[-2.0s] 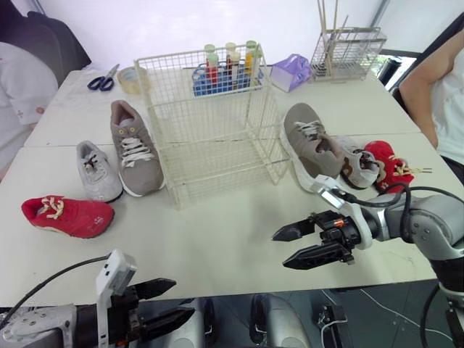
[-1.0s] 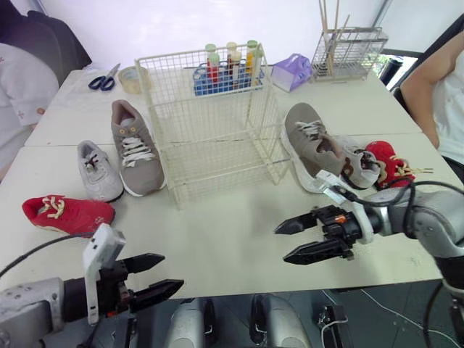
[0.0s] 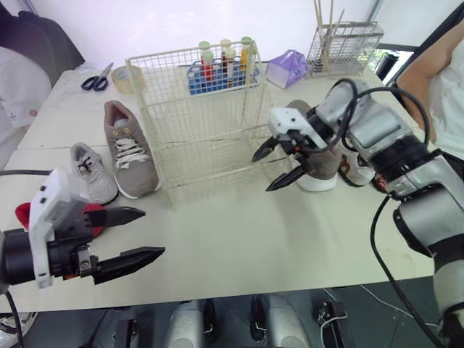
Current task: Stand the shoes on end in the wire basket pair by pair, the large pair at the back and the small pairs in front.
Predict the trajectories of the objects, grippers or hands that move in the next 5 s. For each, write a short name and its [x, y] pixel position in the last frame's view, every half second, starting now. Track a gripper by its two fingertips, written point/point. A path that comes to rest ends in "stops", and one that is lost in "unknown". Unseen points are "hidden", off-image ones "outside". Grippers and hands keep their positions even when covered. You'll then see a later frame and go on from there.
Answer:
white wire basket: [206, 125] [210, 125] [222, 125] [231, 126] [233, 125] [234, 125] [234, 125] [232, 125] stops
large gray sneaker: [309, 146] [312, 146] [309, 146] [306, 146] [309, 146] [311, 147] [311, 147] [309, 147] [305, 145] [302, 144] [322, 91]
left gripper: [146, 213]/[165, 249] [142, 212]/[162, 246] [149, 209]/[166, 241] [158, 205]/[173, 236] [173, 200]/[187, 230] [188, 195]/[202, 225] [200, 196]/[215, 225] [210, 200]/[227, 228] [215, 202]/[234, 230] [214, 202]/[233, 230] [211, 200]/[229, 228]
right gripper: [252, 161]/[265, 190] [258, 169]/[258, 177] [257, 175]/[256, 183] [262, 176]/[259, 184] [295, 155]/[284, 167] [328, 134]/[308, 151] [341, 134]/[316, 149] [341, 149]/[313, 157] [333, 156]/[308, 160] [325, 153]/[315, 155] [350, 99]/[341, 100]

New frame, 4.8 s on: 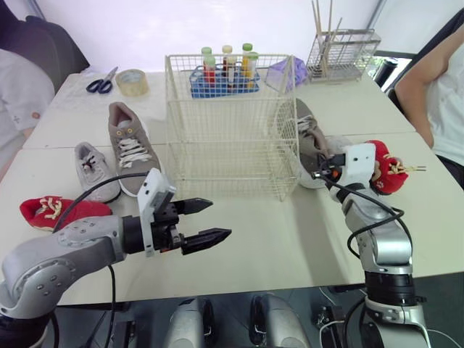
large gray sneaker: [302, 143] [352, 15] [199, 4] [183, 113] [198, 163] [204, 177] [211, 182] [209, 118] [219, 75] [241, 71] [250, 74]
left gripper: [213, 203]/[232, 231] [208, 195]/[225, 223] [112, 164]/[132, 181] [48, 141]/[52, 158] [128, 151]/[122, 167] [134, 173]/[140, 204] [147, 192]/[162, 214] [157, 159]/[177, 168] [174, 129]/[195, 131] [194, 122]/[216, 125] [201, 124]/[221, 130]
right gripper: [326, 154]/[318, 156] [388, 16]/[377, 16] [304, 0]/[297, 0] [267, 51]/[270, 70] [269, 95]/[277, 113] [266, 108]/[276, 125] [269, 109]/[278, 125] [311, 72]/[321, 85] [309, 66]/[316, 78] [271, 87]/[267, 88] [267, 90]/[258, 87]

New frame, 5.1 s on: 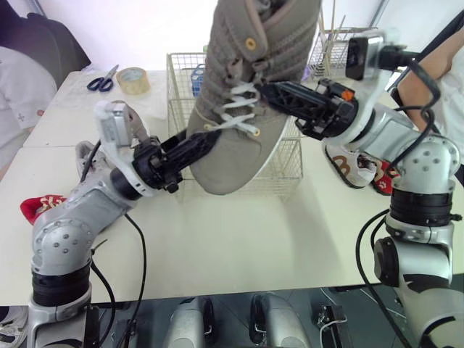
large gray sneaker: [252, 74] [276, 25] [286, 4] [267, 33] [263, 51] [265, 63] [268, 69] [266, 74] stops
large gray sneaker: [137, 150] [133, 150] [133, 150] [133, 150] [133, 150] [133, 150] [133, 150] [133, 150] [133, 150] [133, 150] [119, 108]
left gripper: [202, 125]/[221, 130] [182, 133]/[201, 147] [161, 134]/[184, 152] [159, 135]/[183, 152] [163, 133]/[187, 149] [167, 131]/[191, 146] [151, 125]/[176, 139] [115, 115]/[140, 124] [115, 123]/[127, 129] [119, 132]/[124, 136] [105, 98]/[111, 102]
right gripper: [267, 91]/[258, 88] [302, 23]/[294, 20] [308, 0]/[299, 0] [289, 30]/[273, 46] [292, 23]/[271, 47] [303, 21]/[280, 50] [316, 29]/[297, 63] [312, 68]/[304, 109] [284, 104]/[298, 159] [270, 132]/[299, 195] [280, 116]/[298, 177]

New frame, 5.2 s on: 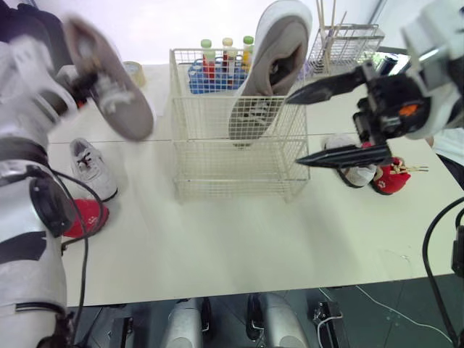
white wire basket: [239, 124] [243, 124] [245, 124] [246, 125] [246, 125] [246, 125] [251, 129] [250, 130] [247, 130] [244, 130] [241, 130]
large gray sneaker: [270, 72] [273, 74] [275, 74] [278, 75] [278, 75] [278, 76] [281, 81] [279, 83] [276, 83] [273, 83] [270, 81]
large gray sneaker: [110, 81] [174, 4] [208, 24] [220, 50] [216, 63] [216, 71] [221, 77] [220, 79] [217, 79] [215, 80] [211, 79]
small white shoe: [350, 161] [352, 162] [354, 163] [355, 164] [355, 164] [355, 164] [359, 167] [358, 165] [355, 162] [352, 159] [360, 109]
small white shoe: [94, 171] [96, 170] hidden [100, 168] [100, 168] [101, 169] [111, 170] [111, 171] [109, 172] [107, 173] [104, 174]
left gripper: [93, 72]/[99, 77] [149, 0]/[165, 0] [179, 5]/[192, 8] [197, 30]/[212, 47] [167, 53]/[201, 75] [139, 91]/[171, 104] [225, 200]/[251, 232] [242, 219]/[267, 254] [235, 211]/[261, 243] [228, 204]/[254, 232] [217, 197]/[244, 223]
right gripper: [284, 102]/[294, 161] [302, 82]/[304, 138] [314, 91]/[310, 142] [311, 91]/[307, 140] [308, 94]/[303, 139] [321, 94]/[308, 121] [378, 160]/[348, 167] [387, 172]/[354, 175] [381, 167]/[349, 169] [374, 162]/[344, 163] [378, 110]/[364, 117]

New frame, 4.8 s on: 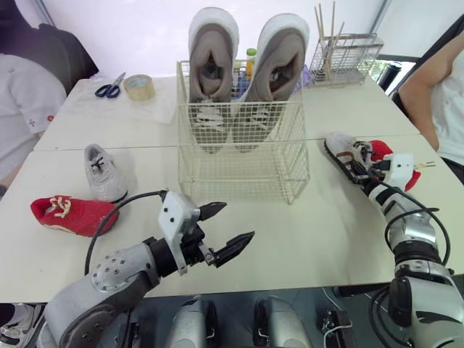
small white shoe: [349, 158] [375, 35] [304, 150] [270, 175] [261, 175] [245, 140] [229, 104] [229, 110] [236, 110] [283, 62] [278, 110]
left gripper: [227, 204]/[254, 232] [203, 186]/[228, 210] [166, 170]/[185, 186] [202, 175]/[209, 187] [207, 184]/[225, 189] [197, 165]/[213, 165] [187, 145]/[202, 141] [193, 149]/[207, 145] [199, 155]/[213, 152] [179, 167]/[195, 182] [183, 175]/[201, 190]
right gripper: [366, 157]/[352, 162] [395, 40]/[381, 50] [335, 116]/[318, 152] [291, 141]/[291, 170] [287, 141]/[286, 172] [281, 129]/[272, 145] [276, 116]/[258, 119] [264, 107]/[252, 104] [255, 104]/[245, 105] [296, 46]/[287, 51] [290, 99]/[281, 109]

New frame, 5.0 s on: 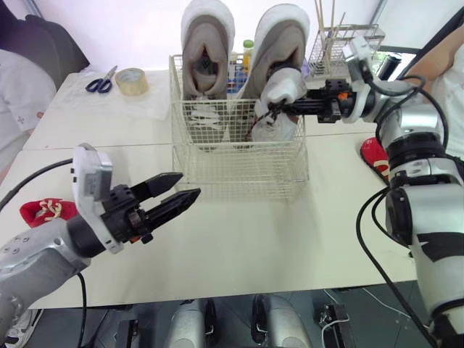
large gray sneaker: [206, 75] [206, 75] [206, 75] [206, 75] [204, 75] [208, 74] [212, 73] [209, 73] [212, 73] [215, 73] [219, 73]
small white shoe: [278, 110] [274, 117] [281, 118] [274, 133] [272, 133] [275, 133] [279, 133] [276, 133] [279, 133] [281, 132] [284, 132]
small white shoe: [96, 174] [96, 174] [96, 174] [96, 174] [96, 175] [98, 174] [100, 172] [86, 153] [58, 79] [126, 82] [194, 85]
left gripper: [183, 175]/[201, 190] [183, 176]/[201, 190] [186, 175]/[203, 188] [184, 174]/[200, 186] [95, 140]/[123, 142] [61, 141]/[84, 142] [72, 162]/[81, 164] [77, 147]/[83, 153] [42, 70]/[53, 83] [109, 74]/[120, 83] [175, 78]/[187, 84]
right gripper: [290, 99]/[281, 109] [291, 86]/[285, 113] [297, 78]/[294, 107] [299, 91]/[295, 119] [349, 30]/[345, 42] [313, 78]/[318, 103] [239, 174]/[256, 225] [246, 167]/[256, 215] [261, 149]/[264, 193] [270, 142]/[271, 184] [279, 135]/[278, 175]

